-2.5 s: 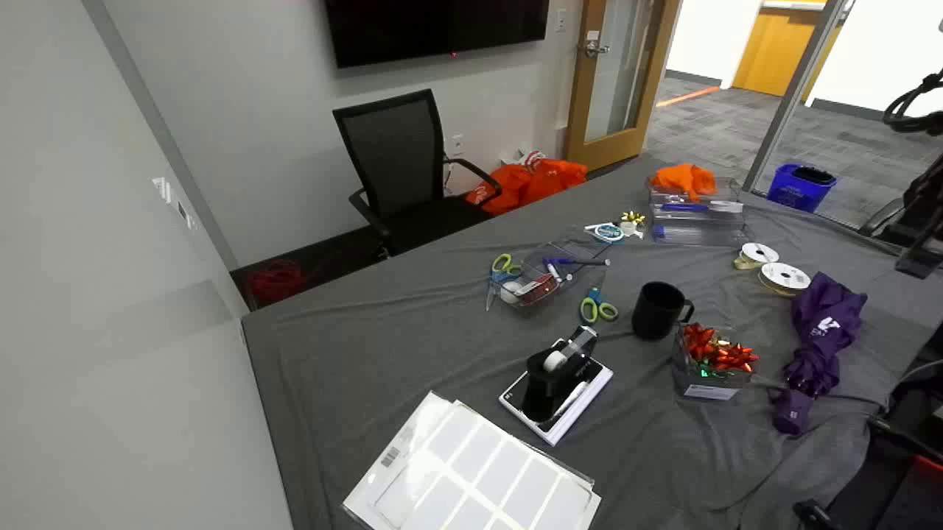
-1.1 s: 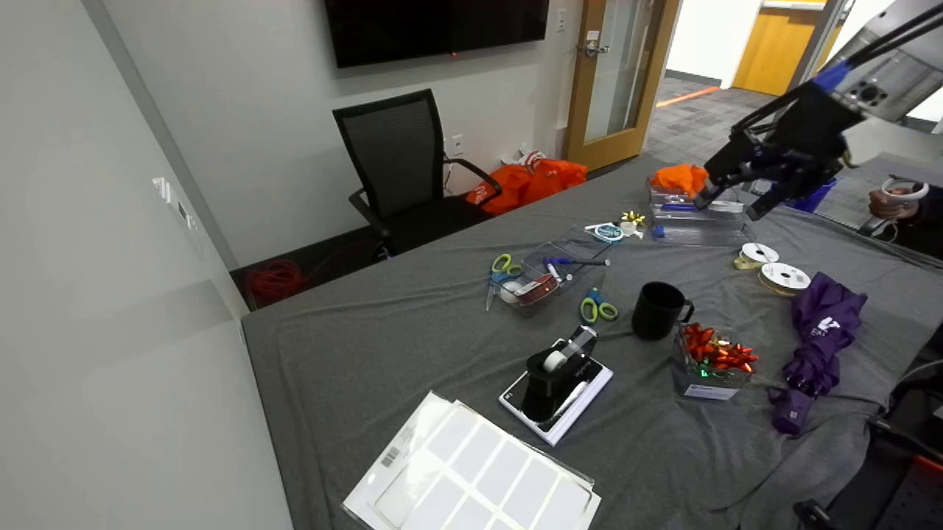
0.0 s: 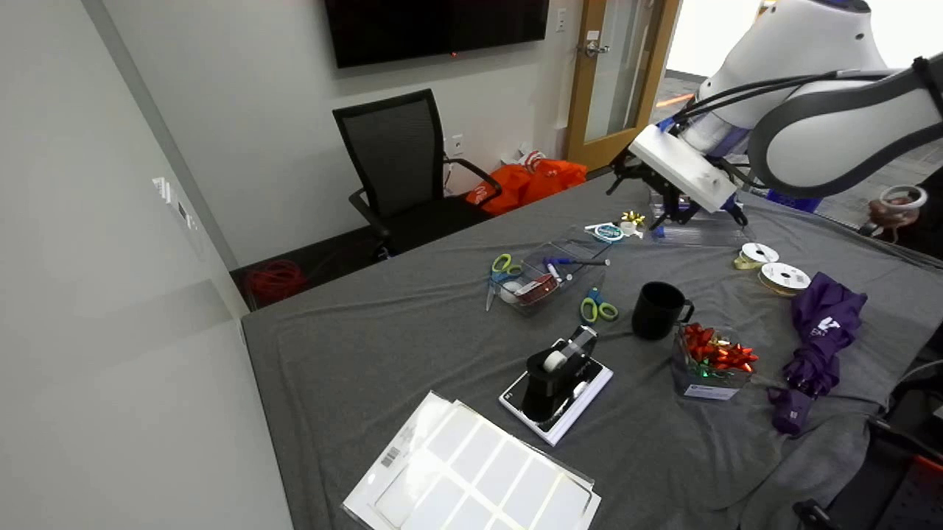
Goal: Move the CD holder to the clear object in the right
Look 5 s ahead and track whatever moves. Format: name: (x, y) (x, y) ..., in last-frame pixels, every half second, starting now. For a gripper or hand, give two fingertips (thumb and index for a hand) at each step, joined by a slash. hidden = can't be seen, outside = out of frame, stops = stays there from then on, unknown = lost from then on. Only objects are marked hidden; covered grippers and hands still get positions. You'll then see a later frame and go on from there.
dark red round CD holder: (538, 289) (538, 289) (538, 289) (538, 289) (538, 289) (538, 289) (538, 289) (538, 288) (535, 287) (532, 282) (540, 257)
human hand: (878, 202)/(894, 215) outside outside outside (906, 191)/(924, 208) (905, 195)/(923, 211) (903, 199)/(922, 214) (902, 203)/(921, 216) (903, 200)/(922, 212) (921, 178)/(940, 193) outside
gripper: (651, 223)/(612, 191) (648, 222)/(610, 190) (632, 235)/(598, 203) (594, 262)/(565, 231) (567, 281)/(540, 251) (557, 291)/(531, 262) (554, 294)/(529, 266) (543, 287)/(520, 257) (535, 284)/(523, 268) (535, 279)/(528, 270) (547, 257)/(539, 248)

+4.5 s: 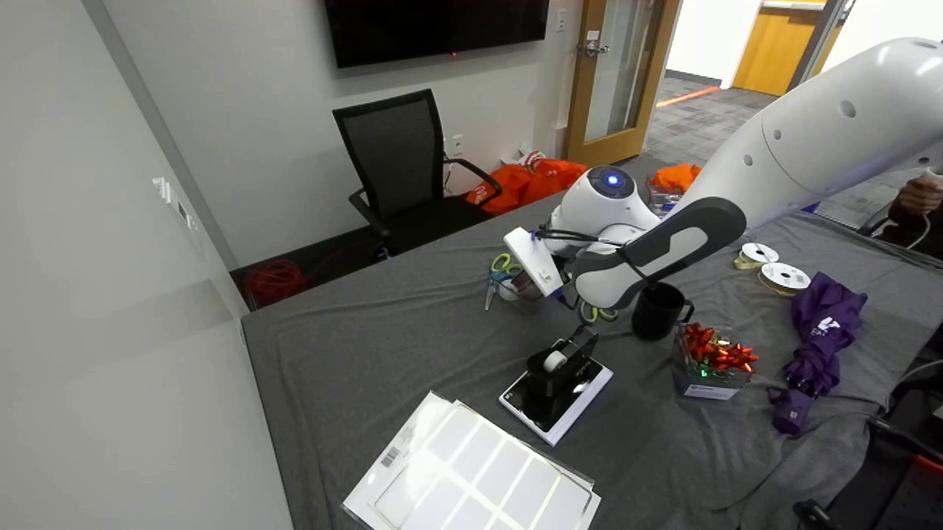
dark red round CD holder: (532, 284) (538, 259) (567, 234) (609, 223) (632, 212) (621, 200) (611, 196) (620, 192) (662, 184) (676, 194) (678, 198)
human hand: (921, 178)/(940, 193) outside outside outside outside (924, 131)/(940, 141) outside outside outside outside (939, 130)/(941, 140)
gripper: (535, 279)/(527, 270) (546, 259)/(538, 250) (575, 236)/(565, 228) (618, 225)/(605, 219) (642, 215)/(629, 208) (629, 204)/(620, 196) (618, 199)/(610, 190) (624, 195)/(618, 186) (663, 188)/(661, 179) (681, 198)/(679, 188) (681, 200)/(679, 191)

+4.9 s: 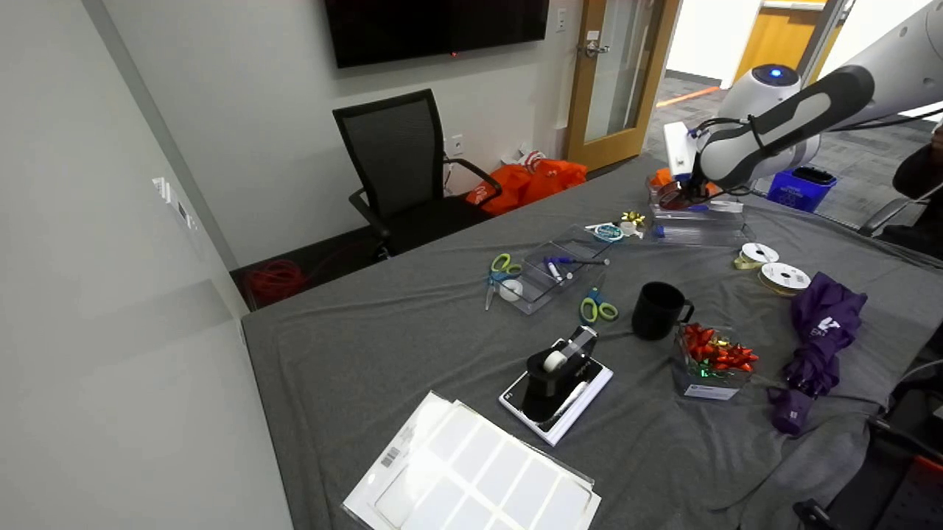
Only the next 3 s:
dark red round CD holder: (676, 196) (689, 211) (689, 220) (687, 225) stops
gripper: (681, 199)/(679, 190) (693, 213)/(691, 205) (695, 222)/(694, 213) (689, 224)/(690, 216) (688, 224)/(689, 212) (689, 230)/(692, 203) (686, 233)/(689, 205)

